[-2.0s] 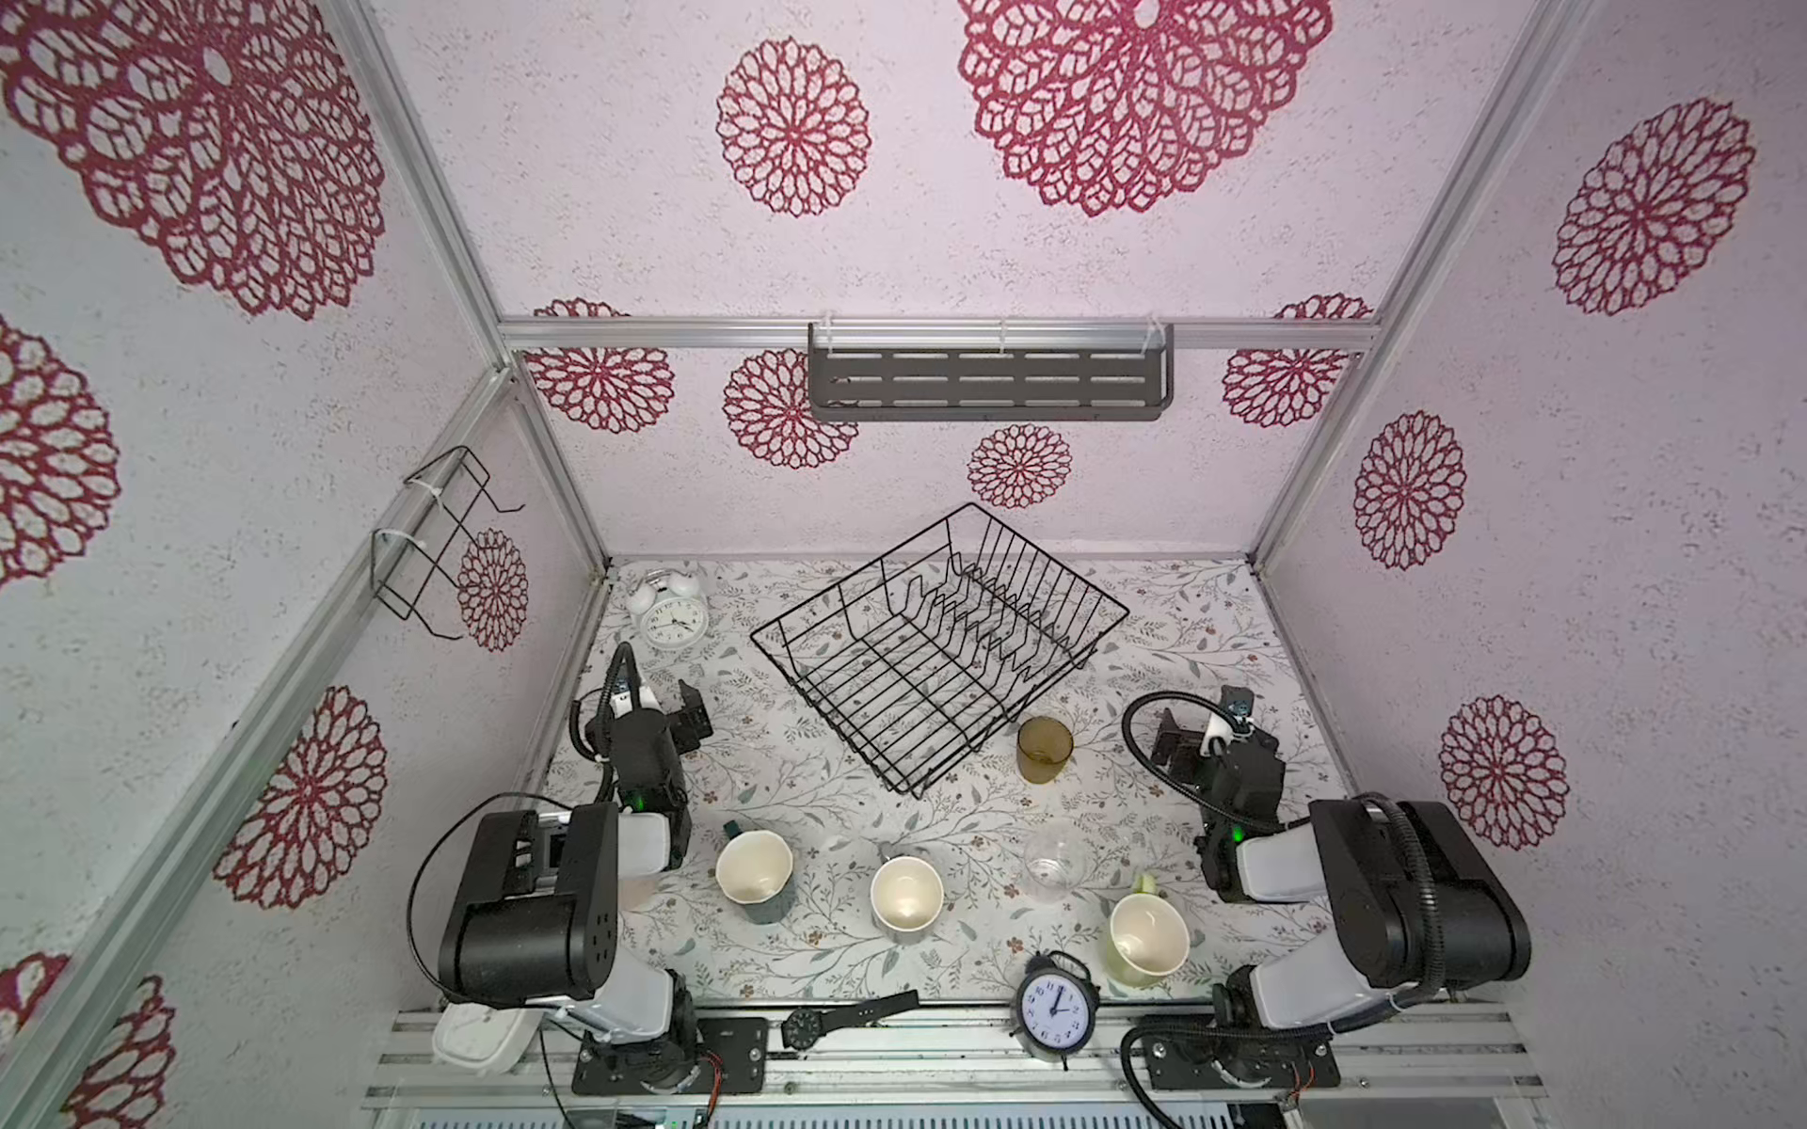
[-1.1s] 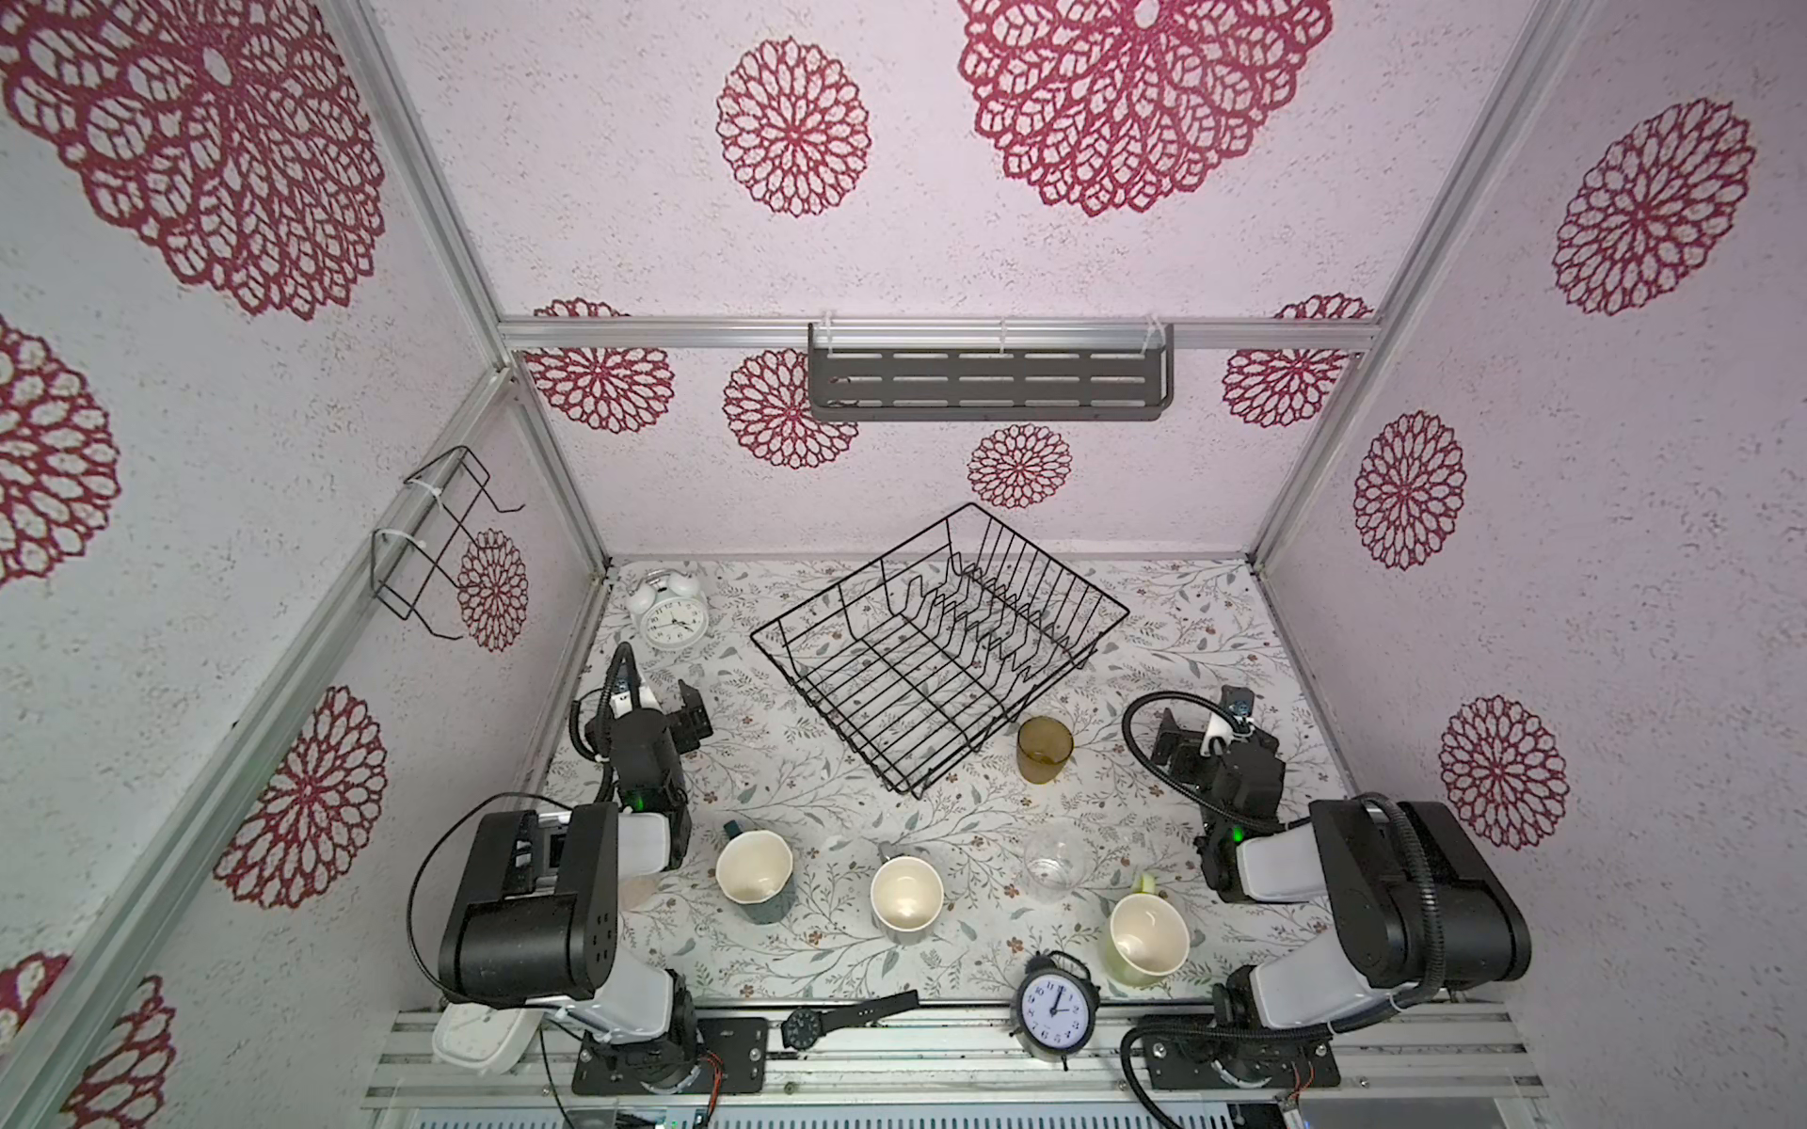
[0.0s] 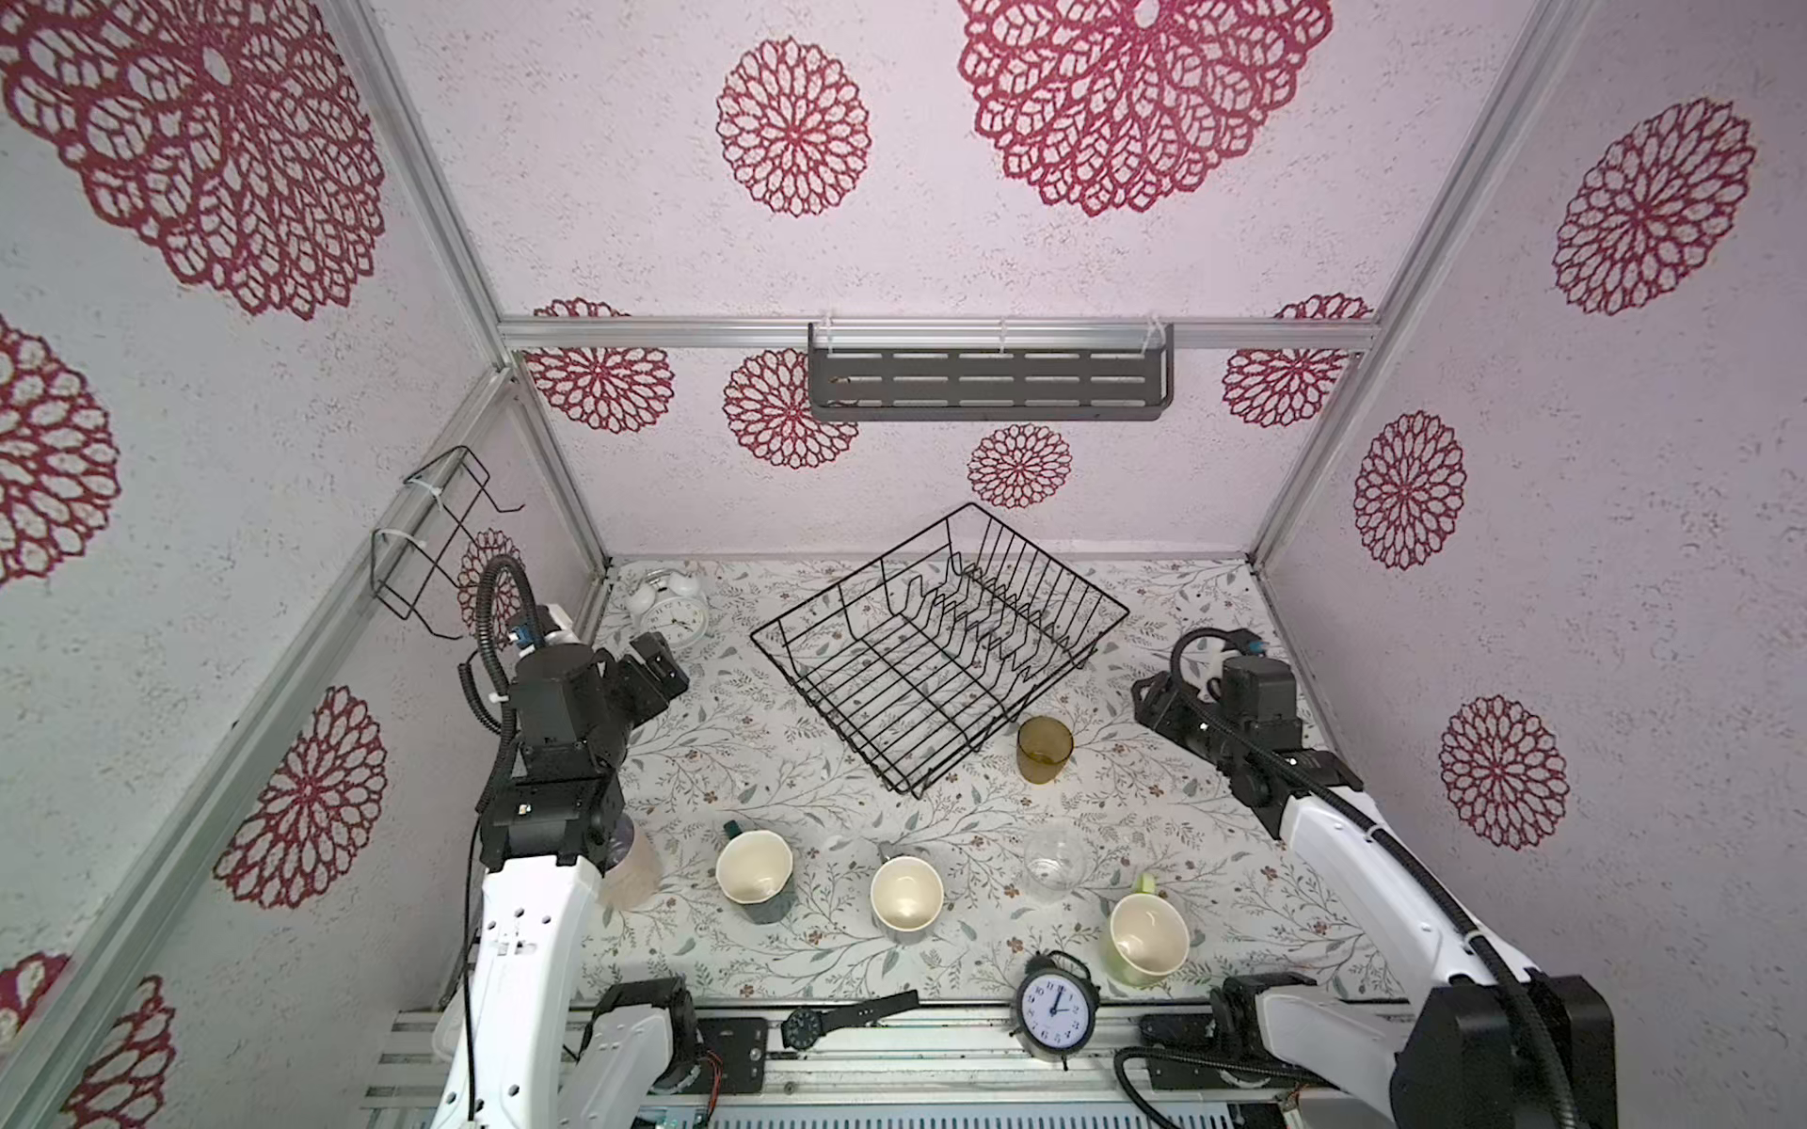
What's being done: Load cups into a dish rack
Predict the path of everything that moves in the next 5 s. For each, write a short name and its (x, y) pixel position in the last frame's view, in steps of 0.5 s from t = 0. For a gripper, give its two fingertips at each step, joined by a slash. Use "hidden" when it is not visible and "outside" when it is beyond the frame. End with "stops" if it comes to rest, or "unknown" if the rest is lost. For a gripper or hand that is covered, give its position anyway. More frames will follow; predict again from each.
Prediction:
amber glass cup: (1045, 748) (1045, 748) (1053, 751) (1073, 723) (1036, 663) (998, 693) (968, 723) (957, 711) (949, 700) (925, 684) (862, 666)
robot's left gripper: (590, 683)/(660, 638) (668, 688)/(736, 655) (692, 679)/(760, 650) (727, 658)/(793, 633) (884, 645)/(916, 623) (945, 684)/(968, 665) (963, 702)/(983, 686) (962, 715)/(981, 701) (963, 716)/(977, 704) (940, 707)/(959, 694) (848, 685)/(890, 663)
robot's right gripper: (1135, 687)/(1177, 711) (1057, 729)/(1096, 742) (1063, 752)/(1079, 758) (1089, 728)/(1095, 730) (1039, 649)/(1042, 646) (988, 673)/(990, 668) (967, 687)/(969, 680) (954, 676)/(957, 668) (943, 665)/(946, 656) (946, 688)/(972, 633) (1014, 701)/(1058, 670)

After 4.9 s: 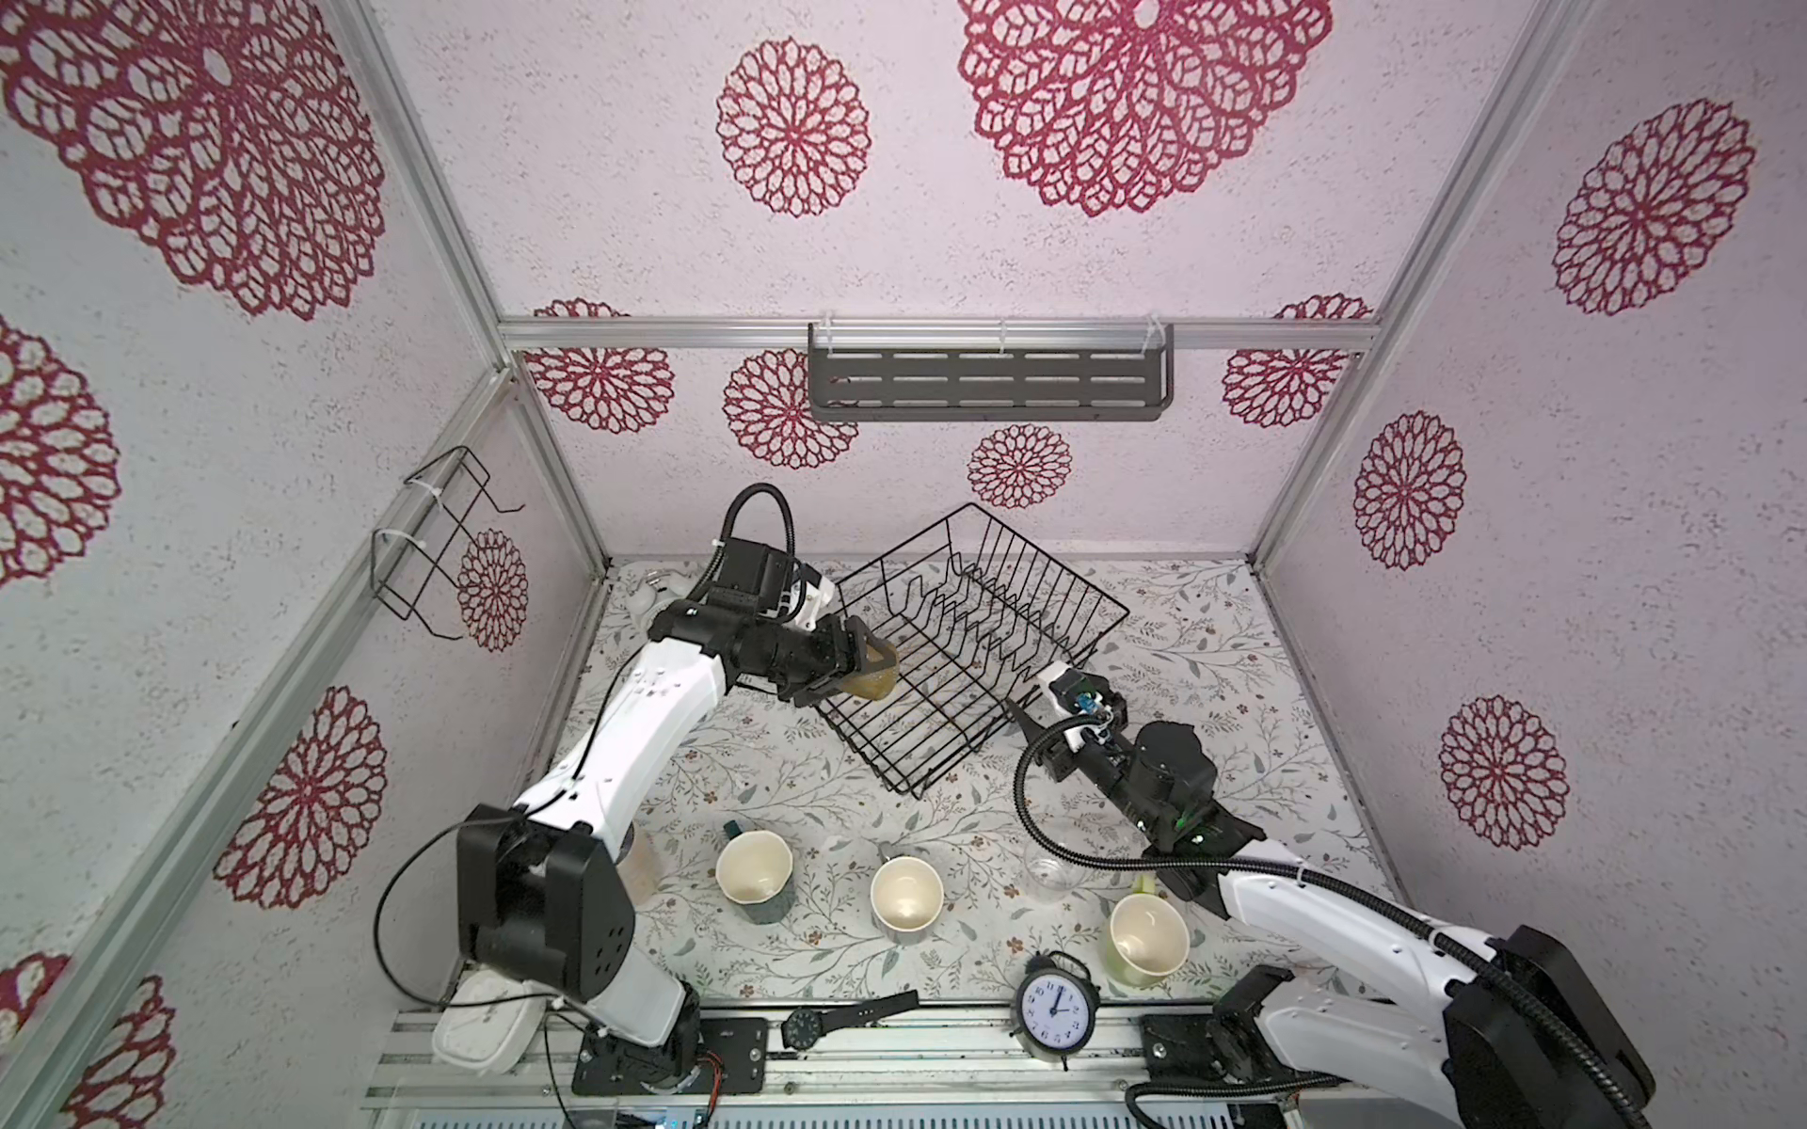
amber glass cup: (867, 666) (830, 663) (830, 666) (821, 657) (813, 649) (821, 663) stops
robot's left gripper: (855, 684)/(894, 662) (805, 675)/(854, 660) (803, 677)/(852, 667) (797, 670)/(846, 664) (788, 652)/(837, 651) (800, 667)/(847, 677) (803, 675)/(859, 691) (794, 660)/(849, 677) (797, 661)/(853, 677) (773, 589)/(846, 602) (675, 688)/(762, 678)
robot's right gripper: (1007, 700)/(1049, 667) (1031, 720)/(1075, 697) (1045, 723)/(1092, 702) (1041, 718)/(1088, 696) (1039, 719)/(1085, 698) (1037, 720)/(1084, 699) (1036, 711)/(1083, 691) (1037, 710)/(1084, 690) (1041, 714)/(1096, 694) (993, 701)/(1057, 686) (926, 820)/(970, 788)

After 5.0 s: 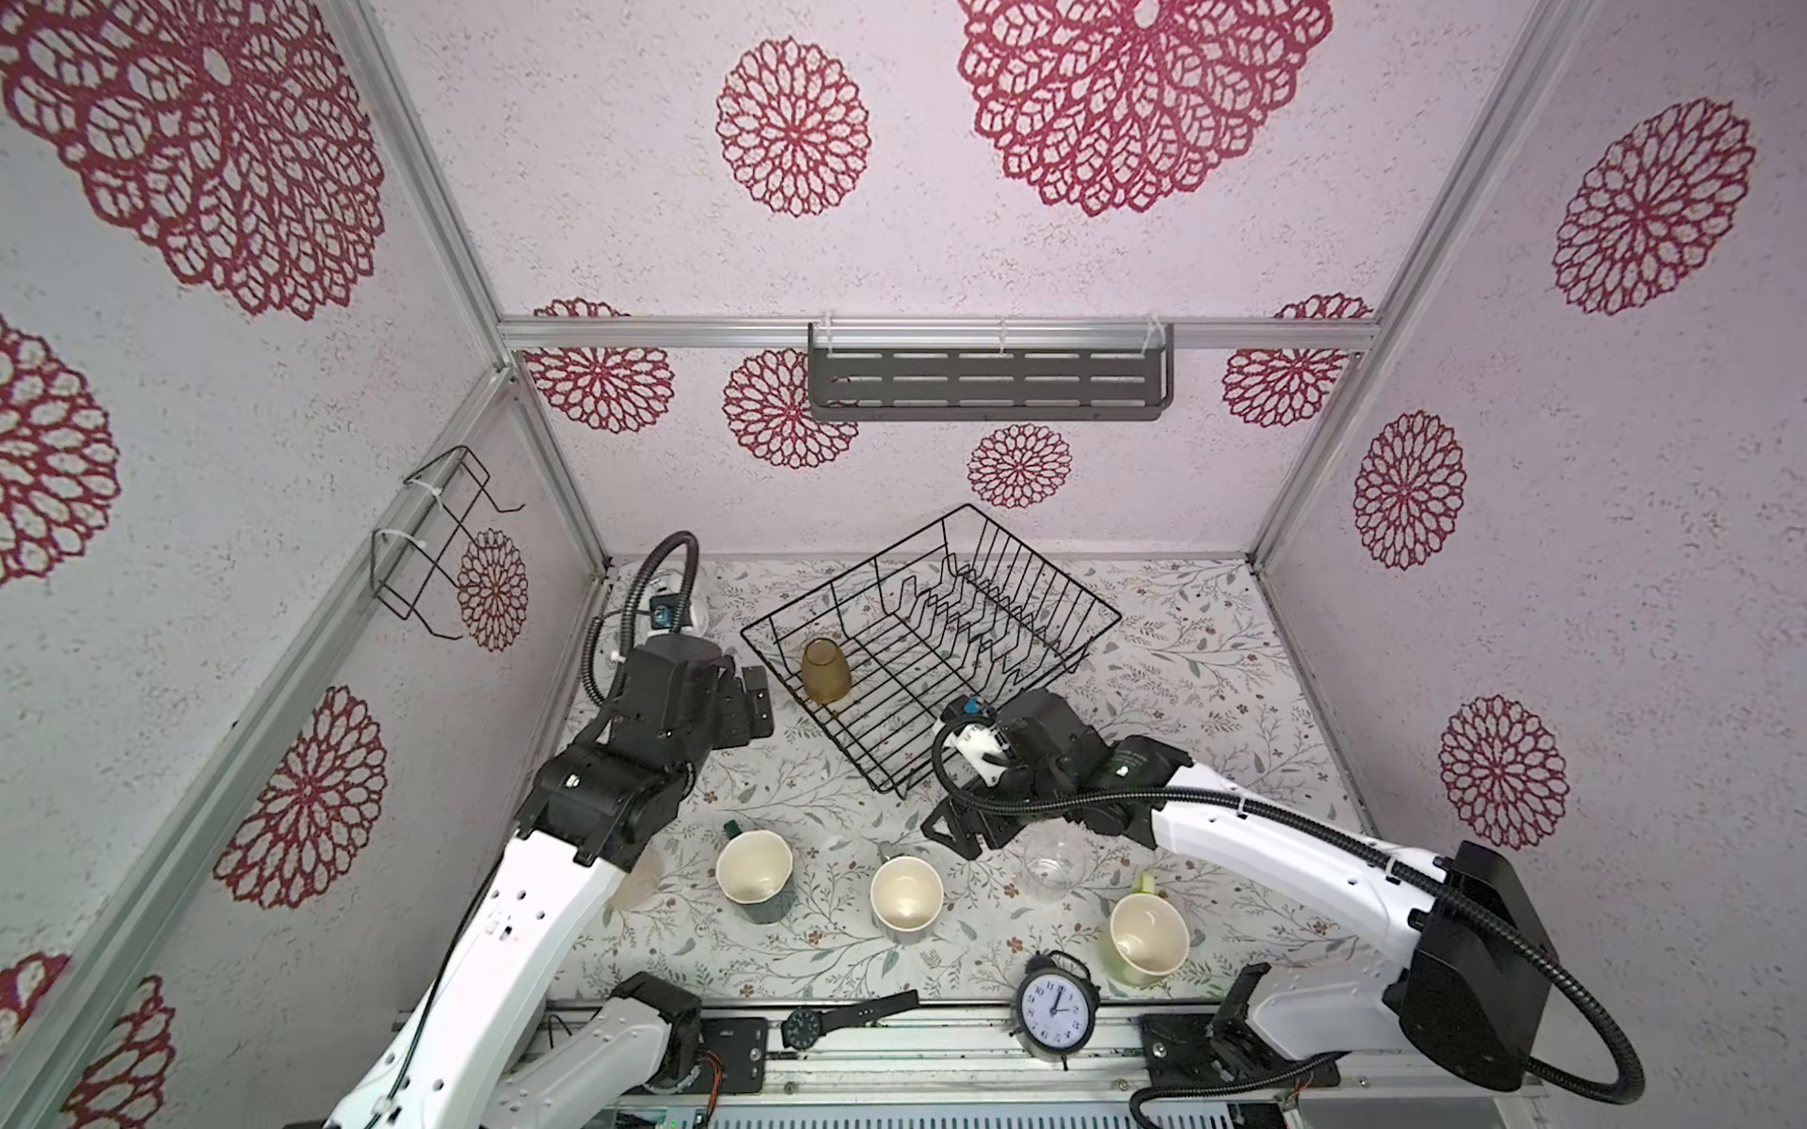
clear glass cup: (1050, 855) (1050, 855) (1050, 855) (1042, 769) (1034, 684) (1017, 657) (1002, 697) (996, 690) (991, 680) (991, 669) (994, 662)
robot's left gripper: (668, 689)/(755, 677) (655, 681)/(741, 662) (680, 667)/(763, 652) (739, 661)/(816, 657) (875, 655)/(919, 652) (965, 666)/(989, 655) (990, 681)/(1007, 667) (989, 683)/(1006, 669) (989, 676)/(1010, 655) (995, 673)/(1014, 650) (999, 666)/(1017, 642)
robot's right gripper: (927, 828)/(970, 795) (1044, 808)/(1096, 797) (1058, 838)/(1080, 833) (1055, 805)/(1058, 804) (1068, 677)/(1071, 677) (1043, 652)/(1046, 650) (1022, 668)/(1025, 664) (1020, 661)/(1023, 657) (1017, 652)/(1021, 648) (1019, 636)/(1022, 633) (1025, 626)/(1029, 623)

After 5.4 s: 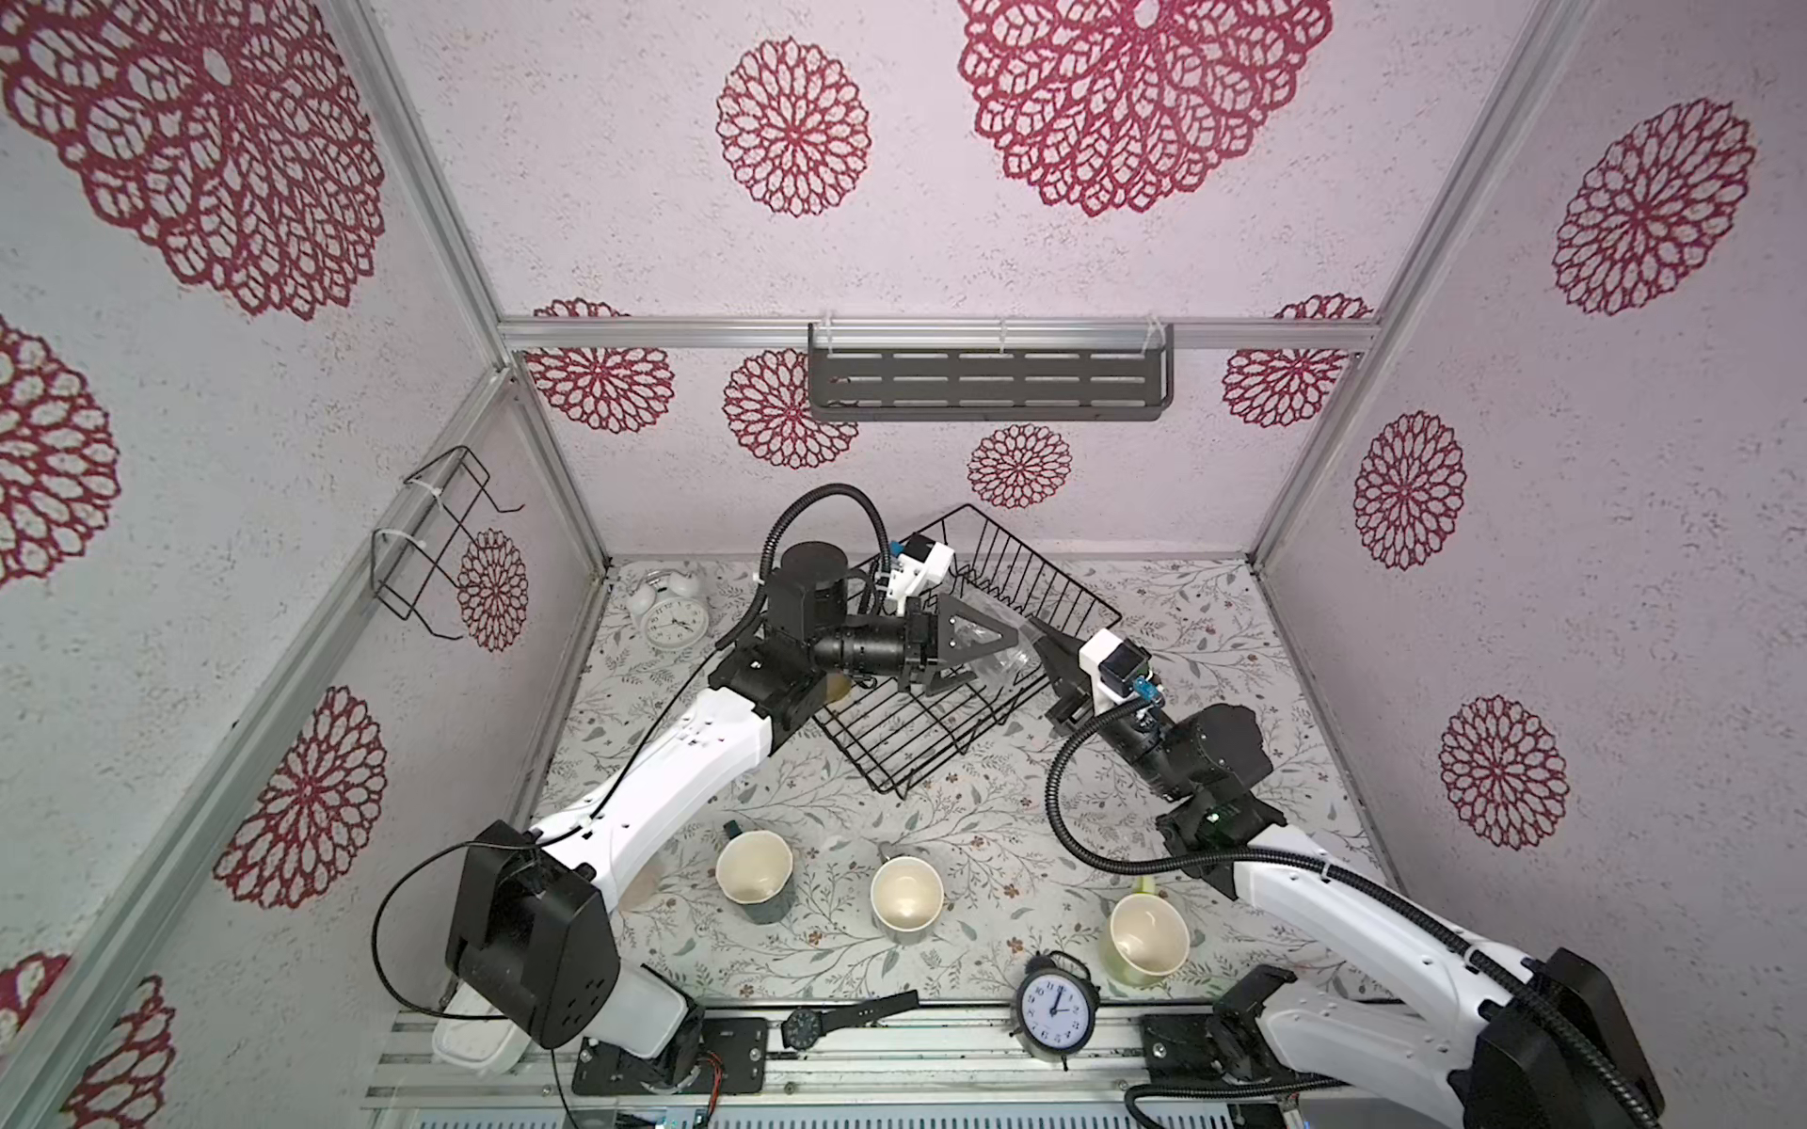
clear glass cup: (997, 658) (993, 655) (984, 658) (977, 662) (967, 660) (935, 620) (893, 596) (873, 600) (886, 607) stops
robot's left gripper: (1000, 663)/(1015, 639) (992, 657)/(1006, 633) (989, 661)/(1004, 635) (987, 660)/(1002, 634) (982, 660)/(996, 634) (939, 632)/(960, 607) (874, 601)/(915, 585) (839, 609)/(885, 603) (853, 610)/(899, 612) stops
robot's right gripper: (1024, 626)/(1029, 622) (1015, 634)/(1025, 623) (1007, 631)/(1010, 627) (998, 638)/(1001, 634) (998, 641)/(1003, 633) (997, 702)/(1030, 659) (1054, 756)/(1124, 720) (1078, 776)/(1150, 754) stops

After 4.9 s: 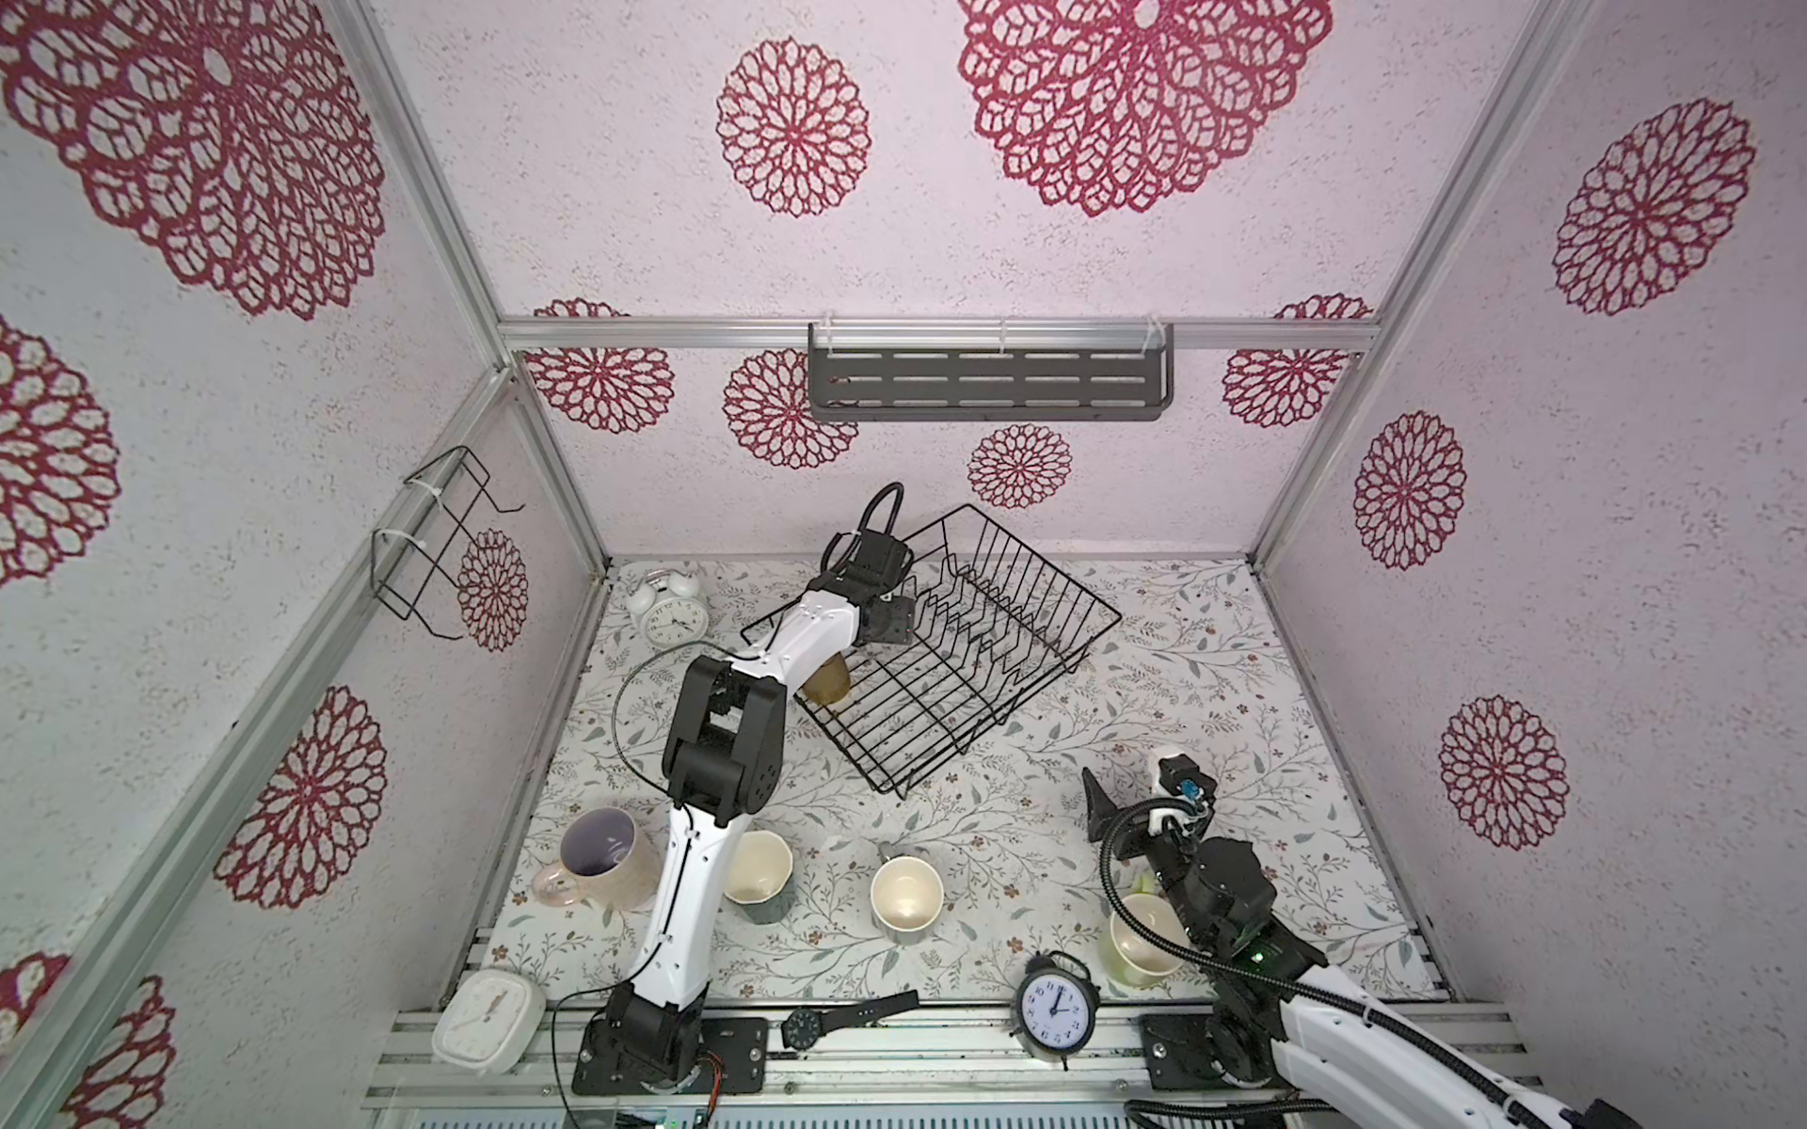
teal mug: (757, 872) (757, 872) (757, 872) (757, 872) (757, 872) (757, 872) (757, 872) (757, 872) (757, 872) (766, 851) (784, 772)
robot's left gripper: (858, 620)/(902, 624) (861, 626)/(905, 631) (860, 625)/(908, 630) (854, 617)/(906, 623) (853, 555)/(916, 562) (771, 642)/(843, 646) (679, 833)/(750, 805) (691, 917)/(752, 880) (721, 900)/(755, 877) (741, 890)/(748, 886) (744, 800)/(750, 796)
robot's right gripper: (1085, 772)/(1158, 755) (1086, 771)/(1159, 754) (1087, 770)/(1161, 753) (1083, 761)/(1154, 748) (1026, 744)/(1088, 715) (963, 788)/(1007, 734) (970, 776)/(1020, 727) (963, 755)/(1014, 709) (968, 737)/(1020, 696) stops

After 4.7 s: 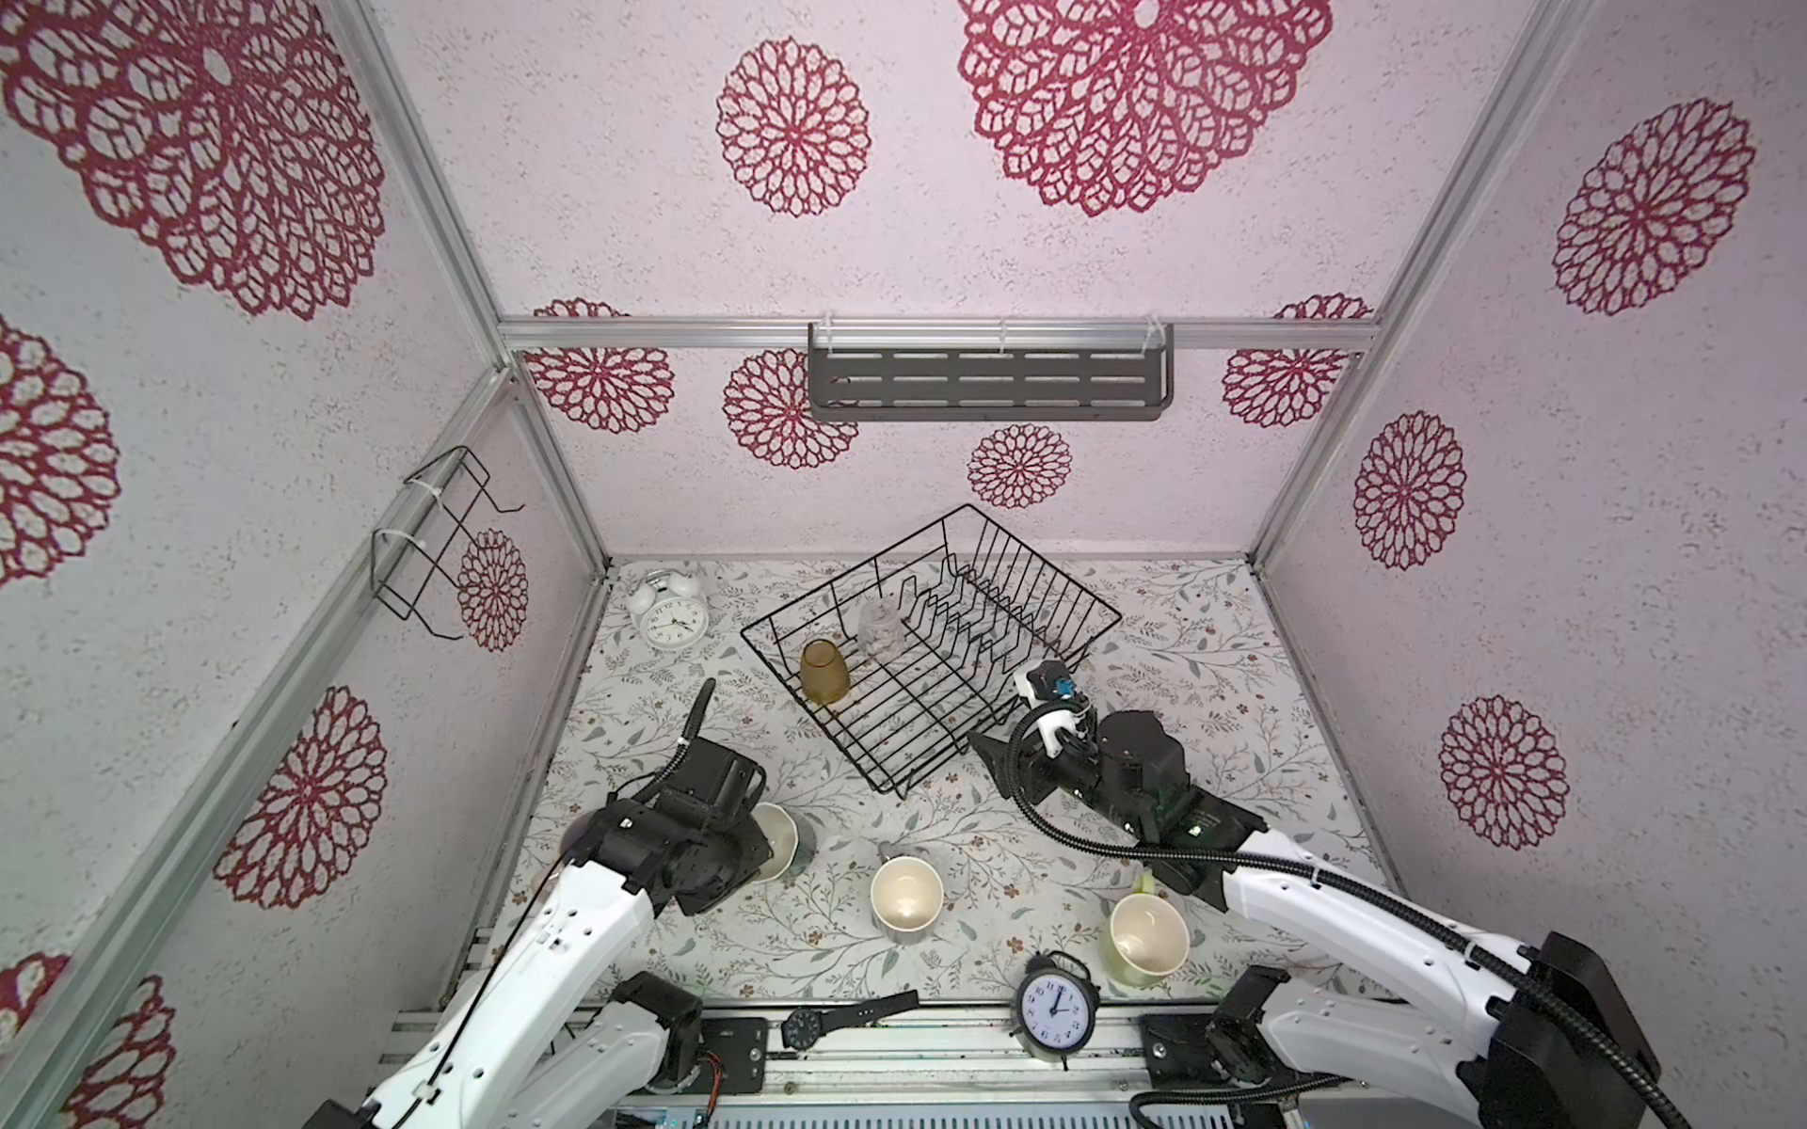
teal mug: (771, 838) (796, 714) (864, 638) (895, 641) (907, 657) (914, 667) (921, 675) (925, 672) (931, 662) stops
robot's left gripper: (743, 868)/(749, 863) (770, 734)/(776, 730) (831, 644)/(837, 643) (863, 629)/(869, 632) (884, 642)/(889, 646) (889, 649)/(895, 654) (892, 653)/(897, 658) (898, 650)/(904, 654) (896, 642)/(915, 656) (856, 639)/(920, 683) (745, 677)/(823, 689)
robot's right gripper: (969, 735)/(1020, 698) (956, 728)/(1012, 682) (950, 648)/(977, 647) (935, 633)/(942, 674) (917, 641)/(923, 688) (911, 643)/(918, 707) (916, 644)/(917, 704) (927, 633)/(920, 689) (928, 629)/(926, 676) (937, 621)/(961, 645) (923, 656)/(966, 651)

